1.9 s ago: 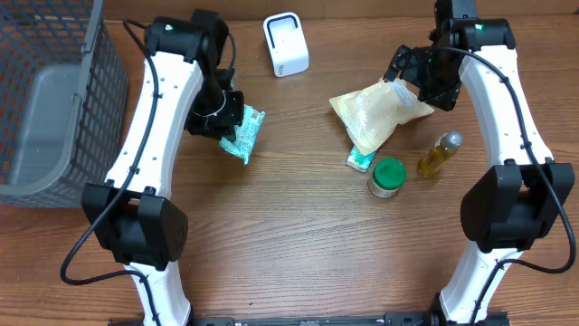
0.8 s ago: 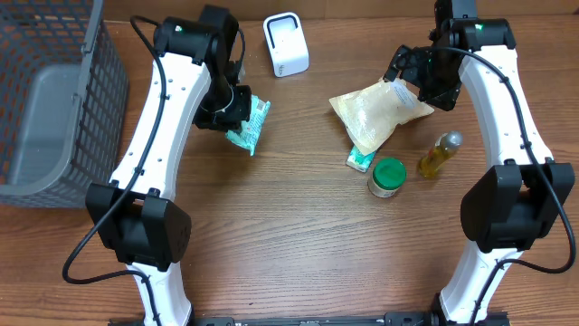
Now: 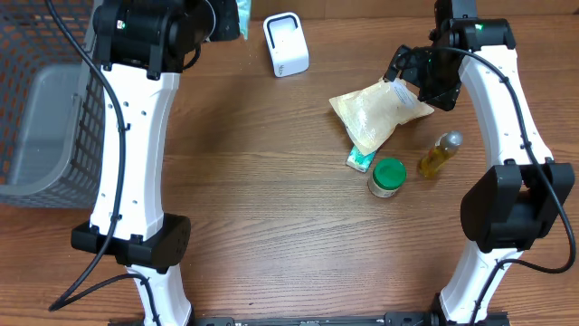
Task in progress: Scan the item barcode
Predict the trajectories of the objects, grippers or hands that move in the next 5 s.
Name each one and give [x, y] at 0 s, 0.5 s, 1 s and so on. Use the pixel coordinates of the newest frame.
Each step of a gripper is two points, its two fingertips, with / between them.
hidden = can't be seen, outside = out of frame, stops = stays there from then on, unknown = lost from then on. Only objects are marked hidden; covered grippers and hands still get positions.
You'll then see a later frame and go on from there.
teal snack packet: [231, 5] hidden hidden hidden hidden hidden [274, 37] [275, 39] [279, 32] [292, 55] [308, 127]
robot's left gripper: [217, 9]/[219, 9] [215, 4]/[217, 4] [219, 16]/[221, 17] [220, 10]/[222, 10] [232, 20]/[233, 20] [261, 31]/[262, 32] [261, 42]/[261, 43] [264, 49]/[265, 50] [269, 44]/[270, 44] [270, 71]/[272, 72] [303, 126]/[305, 126]

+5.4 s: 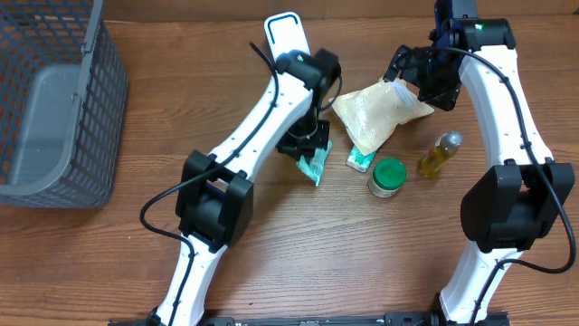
teal snack packet: [312, 159] [310, 168] [308, 176] stops
robot's left gripper: [304, 162]/[306, 162] [289, 187]/[307, 187] [280, 187]/[314, 188] [265, 154]/[307, 150] [238, 133]/[280, 122] stops
robot's right gripper: [389, 79]/[427, 99] [389, 79]/[427, 99] [389, 79]/[427, 99] [389, 79]/[427, 99] [389, 79]/[427, 99] [389, 79]/[427, 99] [389, 79]/[427, 99] [389, 79]/[427, 99] [389, 79]/[427, 99] [360, 84]/[401, 100] [334, 79]/[379, 90]

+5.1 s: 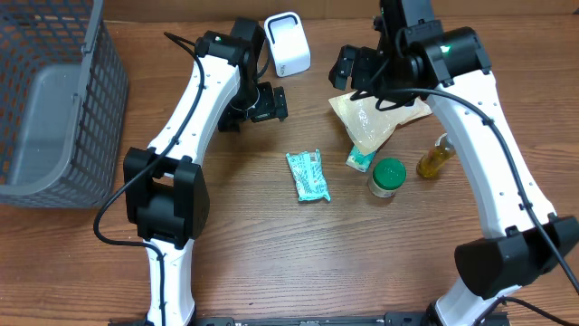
robot's right gripper: [335, 77]/[381, 87] [342, 69]/[389, 80] [353, 63]/[403, 74] [376, 65]/[429, 74] [437, 88]/[491, 95] [477, 85]/[531, 101] [437, 125]/[486, 142] [423, 162]/[469, 178] [419, 171]/[465, 187] [419, 172]/[465, 188] [424, 177]/[470, 193]

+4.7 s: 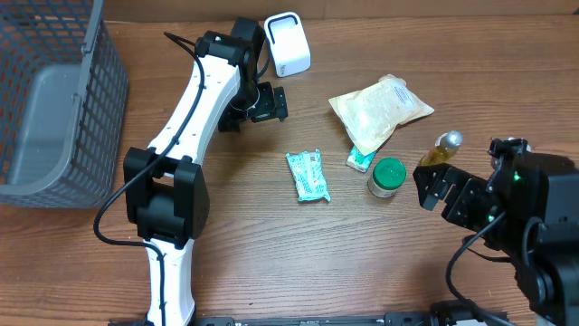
robot's right gripper: [421, 173]/[467, 189] [418, 188]/[463, 203] [411, 206]/[454, 220] [410, 188]/[452, 201] [403, 190]/[441, 200] [401, 178]/[439, 184] [406, 166]/[446, 163] [388, 184]/[432, 168] [384, 197]/[426, 183] [388, 194]/[432, 180] [390, 193]/[436, 178]

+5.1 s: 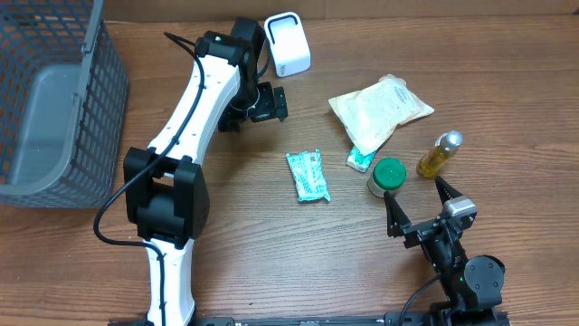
robot's left gripper: [240, 129]/[281, 119] [240, 129]/[281, 119] [240, 129]/[281, 119] [240, 129]/[281, 119] [240, 129]/[281, 119] [240, 129]/[281, 119] [240, 129]/[281, 119] [240, 129]/[281, 119] [240, 129]/[281, 119] [239, 129]/[281, 119] [232, 107]/[278, 94]

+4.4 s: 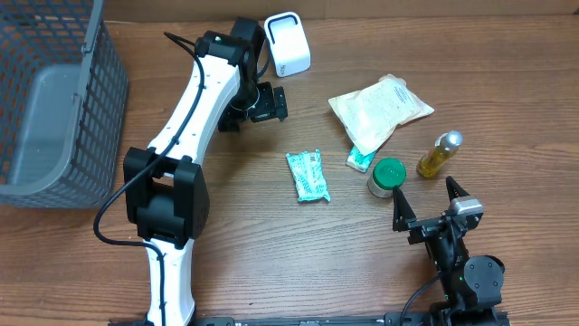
robot's left gripper: [239, 129]/[281, 118] [236, 115]/[280, 103] [224, 97]/[273, 84] [221, 102]/[270, 89] [206, 115]/[256, 104] [209, 118]/[257, 108] [208, 124]/[256, 114] [213, 153]/[256, 146] [195, 169]/[237, 160] [185, 176]/[227, 171] [174, 184]/[216, 183]

